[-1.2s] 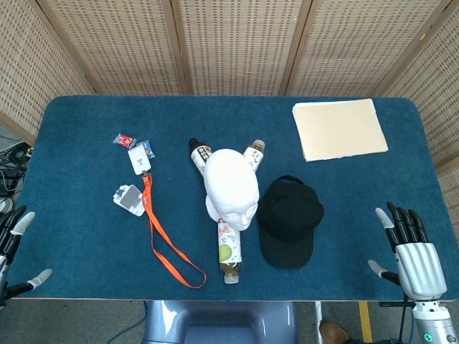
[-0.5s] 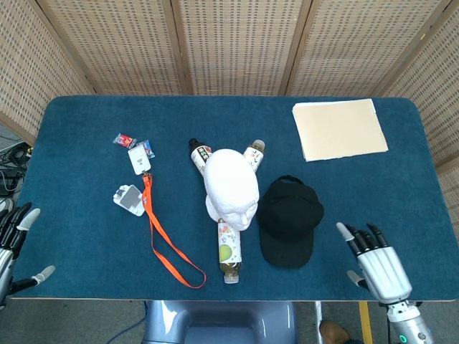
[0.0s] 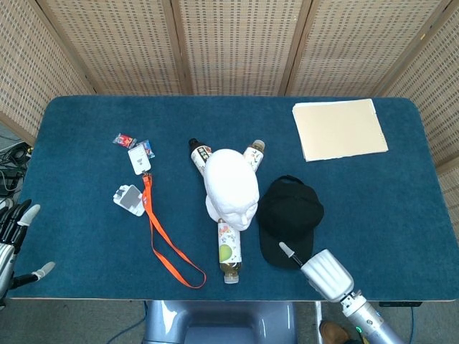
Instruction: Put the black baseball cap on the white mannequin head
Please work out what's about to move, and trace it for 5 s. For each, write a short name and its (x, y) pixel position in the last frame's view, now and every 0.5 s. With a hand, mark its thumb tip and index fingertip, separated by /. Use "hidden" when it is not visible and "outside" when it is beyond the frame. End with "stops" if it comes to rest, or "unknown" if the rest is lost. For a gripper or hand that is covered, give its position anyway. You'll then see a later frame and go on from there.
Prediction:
black baseball cap: (289, 221) (289, 221) (289, 221) (289, 216) (293, 204) (296, 192) (299, 184) (303, 175) (309, 166) (330, 133) (302, 121)
right robot hand: (307, 278)/(281, 244) (289, 269)/(267, 243) (280, 261)/(263, 241) (277, 252)/(264, 235) (284, 236)/(274, 220) (290, 218)/(281, 203) (294, 209)/(290, 197) (302, 199)/(301, 189) (313, 188)/(315, 176) (337, 153)/(342, 143) (314, 152)/(316, 143)

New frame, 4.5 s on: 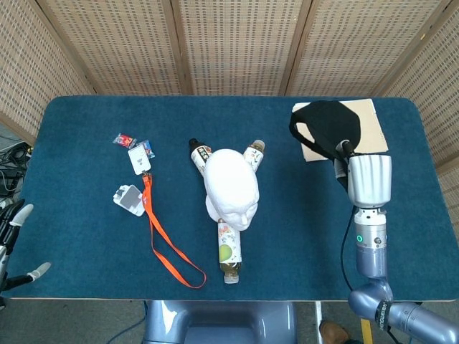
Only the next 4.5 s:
black baseball cap: (329, 132) (300, 120) (265, 132) (235, 145) (232, 161) (234, 177) (237, 187) (240, 189) (240, 192) (240, 193)
right robot hand: (337, 152)/(343, 142) (312, 152)/(315, 143) (275, 167)/(274, 158) (243, 183)/(240, 173) (241, 197)/(237, 188) (244, 213)/(242, 205) (248, 224)/(243, 217) (253, 227)/(231, 214) (267, 232)/(233, 209) (316, 235)/(282, 205)

